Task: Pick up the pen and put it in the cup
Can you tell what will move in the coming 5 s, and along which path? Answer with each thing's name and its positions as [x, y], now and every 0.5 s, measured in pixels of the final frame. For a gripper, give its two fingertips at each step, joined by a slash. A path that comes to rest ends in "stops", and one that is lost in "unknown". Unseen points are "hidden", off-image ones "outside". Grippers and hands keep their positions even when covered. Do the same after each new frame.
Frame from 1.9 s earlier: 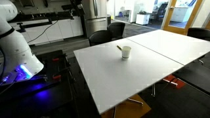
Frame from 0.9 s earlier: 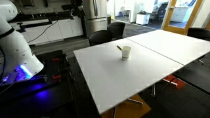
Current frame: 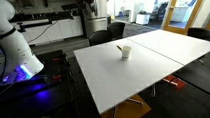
gripper: [94, 12]/[88, 15] [95, 19]/[92, 19] [97, 24]/[96, 21] [98, 24]/[97, 21] [98, 26]/[99, 21] [104, 30]/[106, 25] [107, 34]/[110, 29] [107, 33]/[110, 29] [110, 36]/[114, 32] [112, 39]/[116, 35] [114, 39]/[119, 35]

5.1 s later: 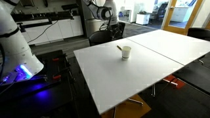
yellow pen: [120, 48] [120, 48] [120, 48] [120, 48] [120, 48] [120, 48] [120, 48] [120, 48] [120, 47] [123, 44] [125, 41]
gripper: [115, 39]/[120, 35] [115, 41]/[121, 38] [115, 44]/[121, 41] [115, 46]/[121, 43] [116, 47]/[122, 44] [116, 48]/[123, 45] [117, 49]/[122, 47] [120, 49]/[121, 48] [120, 47]/[121, 47] [123, 44]/[124, 44] [126, 42]/[127, 41]

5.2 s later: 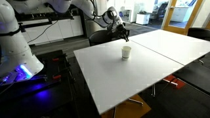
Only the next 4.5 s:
yellow pen: [126, 40] [125, 39] [124, 38] [124, 40] [124, 41] [124, 43] [125, 45] [128, 50] stops
gripper: [127, 41]/[128, 41] [126, 40]/[127, 40] [124, 38]/[125, 37] [121, 38]/[123, 37] [122, 41]/[123, 40] [124, 41]/[125, 40] [124, 43]/[126, 43] [124, 45]/[128, 43] [122, 43]/[131, 39] [122, 39]/[132, 35]

